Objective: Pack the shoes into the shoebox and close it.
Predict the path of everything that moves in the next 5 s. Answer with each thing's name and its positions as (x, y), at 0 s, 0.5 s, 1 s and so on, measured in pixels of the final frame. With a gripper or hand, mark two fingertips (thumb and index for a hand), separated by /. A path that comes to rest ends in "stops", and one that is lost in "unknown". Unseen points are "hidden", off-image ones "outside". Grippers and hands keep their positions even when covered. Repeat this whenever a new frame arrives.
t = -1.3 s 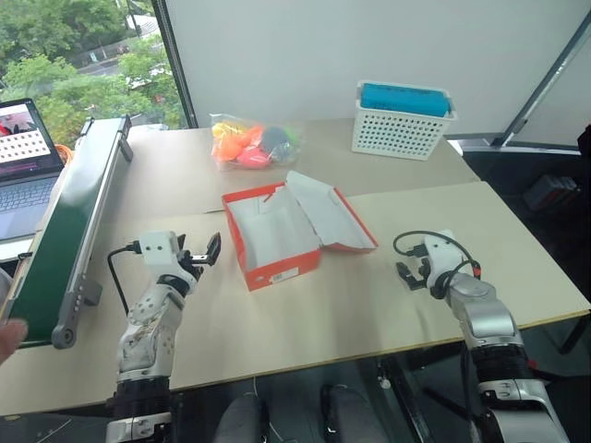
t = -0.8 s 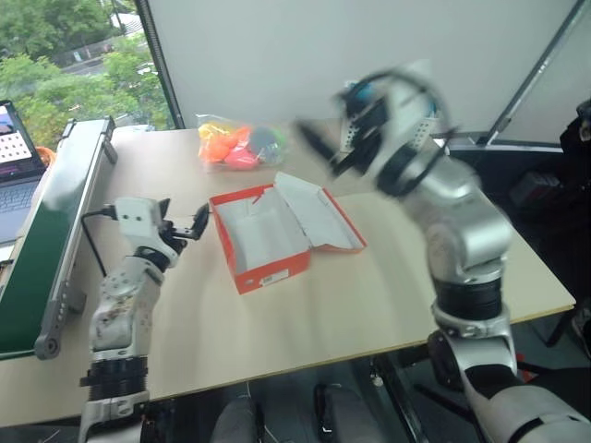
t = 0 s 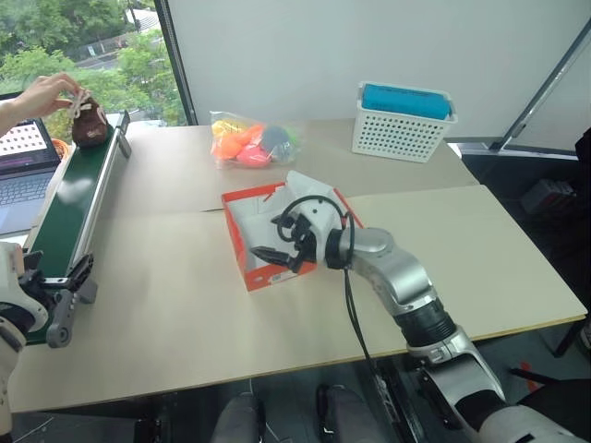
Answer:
red shoebox with hinged lid: (292, 230) (298, 229) (304, 229) (308, 229) (309, 228) (310, 228) (315, 227) (308, 228) stops
brown shoe with white laces: (90, 123) (90, 142) (91, 162) (90, 182) (75, 211) (60, 238) (92, 214) (224, 188) (277, 177) (276, 183) (275, 188)
left gripper: (42, 251)/(91, 255) (50, 252)/(99, 256) (59, 253)/(107, 257) (64, 257)/(110, 259) (28, 266)/(76, 270) (33, 263)/(79, 268) (70, 242)/(113, 246) (203, 225)/(234, 224) (256, 219)/(283, 216) (256, 223)/(283, 220) (256, 228)/(282, 224)
right gripper: (250, 250)/(271, 221) (261, 244)/(282, 216) (271, 237)/(293, 212) (279, 233)/(302, 209) (297, 234)/(319, 214) (303, 234)/(325, 216) (305, 229)/(327, 212) (296, 202)/(309, 198) (296, 179)/(305, 184) (297, 172)/(305, 178) (289, 186)/(298, 191)

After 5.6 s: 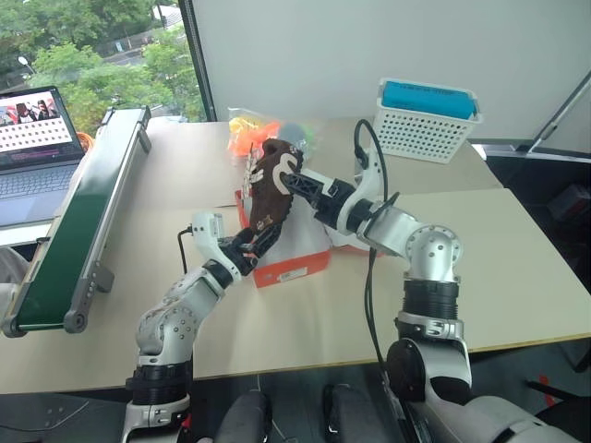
brown shoe with white laces: (273, 186) (270, 186) (270, 187) (272, 189) (273, 189) (276, 190) (280, 195) (288, 216) (292, 225) (298, 227) (299, 230)
left gripper: (254, 227)/(282, 223) (252, 227)/(279, 224) (250, 228)/(278, 225) (251, 229)/(279, 227) (252, 230)/(280, 227) (255, 231)/(284, 228) (255, 233)/(284, 234) (249, 249)/(280, 257) (248, 261)/(280, 271) (250, 264)/(282, 275) (244, 254)/(277, 266)
right gripper: (281, 176)/(293, 182) (291, 183)/(300, 188) (293, 186)/(303, 189) (300, 184)/(310, 189) (286, 181)/(296, 191) (282, 184)/(293, 193) (284, 191)/(295, 198) (288, 212)/(298, 211) (292, 222)/(301, 217) (295, 225)/(304, 219) (289, 194)/(301, 190)

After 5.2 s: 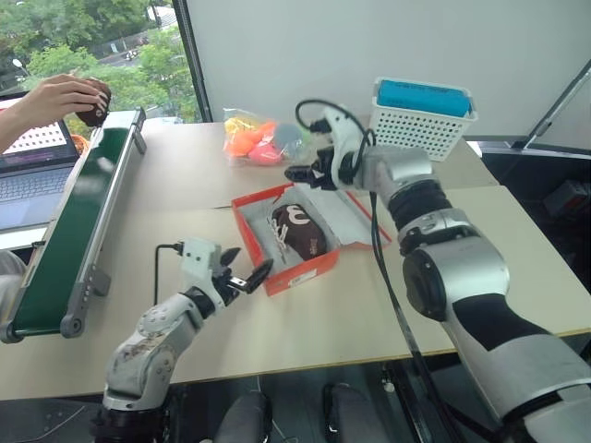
brown shoe with white laces: (91, 102) (102, 121) (95, 138) (81, 163) (67, 190) (54, 217) (53, 240) (165, 197) (243, 168) (254, 173) (265, 179)
left gripper: (240, 247)/(273, 259) (109, 235)/(152, 236) (59, 255)/(104, 253) (40, 263)/(85, 262) (26, 265)/(72, 266) (13, 268)/(59, 270) (28, 263)/(71, 264) (151, 216)/(184, 214) (234, 190)/(261, 187) (246, 195)/(272, 192) (258, 200)/(282, 197)
right gripper: (284, 173)/(297, 171) (290, 219)/(307, 197) (261, 278)/(273, 238) (262, 278)/(276, 241) (266, 275)/(282, 242) (270, 271)/(288, 243) (270, 269)/(290, 242) (260, 202)/(276, 194) (258, 159)/(270, 165) (266, 162)/(277, 169) (273, 165)/(283, 173)
human hand: (93, 108)/(103, 101) (44, 119)/(39, 104) outside outside outside outside outside outside outside outside outside

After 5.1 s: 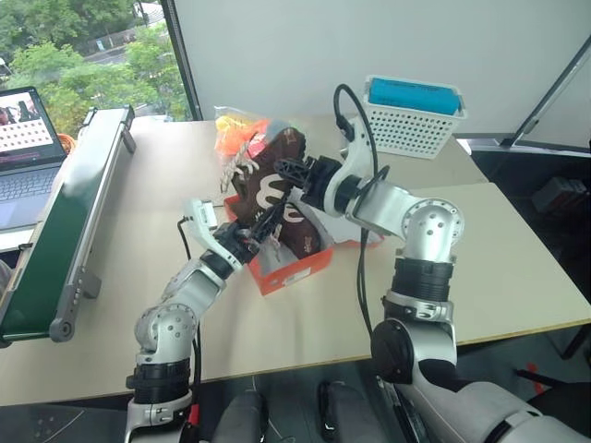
red shoebox with hinged lid: (297, 232) (293, 232) (292, 232) (294, 242) (295, 254) (297, 252) (306, 247) (303, 248) (299, 248) (281, 234) (259, 238)
brown shoe with white laces: (293, 232) (289, 232) (289, 232) (291, 240) (293, 251) (296, 248) (304, 244) (301, 244) (297, 245) (274, 243) (264, 243)
brown shoe with white laces: (267, 180) (279, 196) (279, 224) (270, 247) (265, 265) (268, 260) (279, 259) (276, 260) (272, 260) (252, 260) (244, 259)
left gripper: (260, 201)/(284, 198) (244, 239)/(269, 245) (234, 266)/(259, 278) (235, 275)/(262, 287) (235, 281)/(264, 292) (240, 278)/(267, 291) (240, 269)/(266, 285) (240, 265)/(265, 283) (238, 263)/(264, 281) (236, 264)/(262, 281) (177, 274)/(208, 285)
right gripper: (274, 165)/(284, 174) (281, 181)/(290, 184) (275, 210)/(286, 205) (264, 232)/(276, 225) (256, 248)/(268, 240) (268, 234)/(281, 224) (365, 182)/(377, 179) (370, 230)/(385, 219) (372, 261)/(392, 244) (363, 216)/(375, 207) (319, 210)/(327, 206)

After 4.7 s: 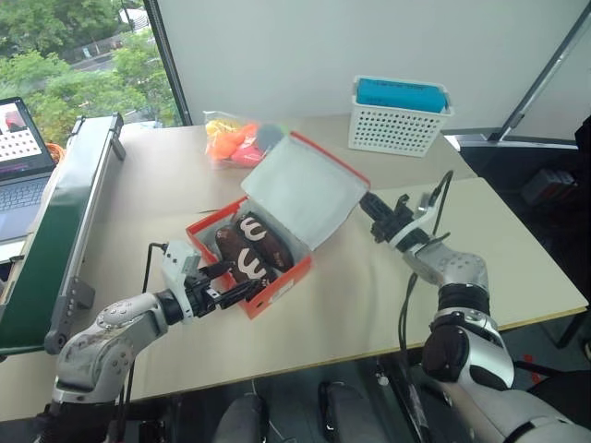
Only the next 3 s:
red shoebox with hinged lid: (273, 228) (249, 245) (245, 250) (238, 246) (237, 246) (241, 244) (243, 243)
left gripper: (235, 264)/(261, 281) (139, 281)/(172, 287) (139, 281)/(175, 290) (151, 271)/(186, 283) (159, 275)/(193, 286) (161, 260)/(195, 269) (124, 260)/(162, 252)
right gripper: (359, 197)/(368, 192) (293, 219)/(300, 216) (254, 299)/(261, 294) (242, 283)/(248, 278) (222, 260)/(229, 255) (233, 226)/(241, 221) (374, 235)/(381, 224)

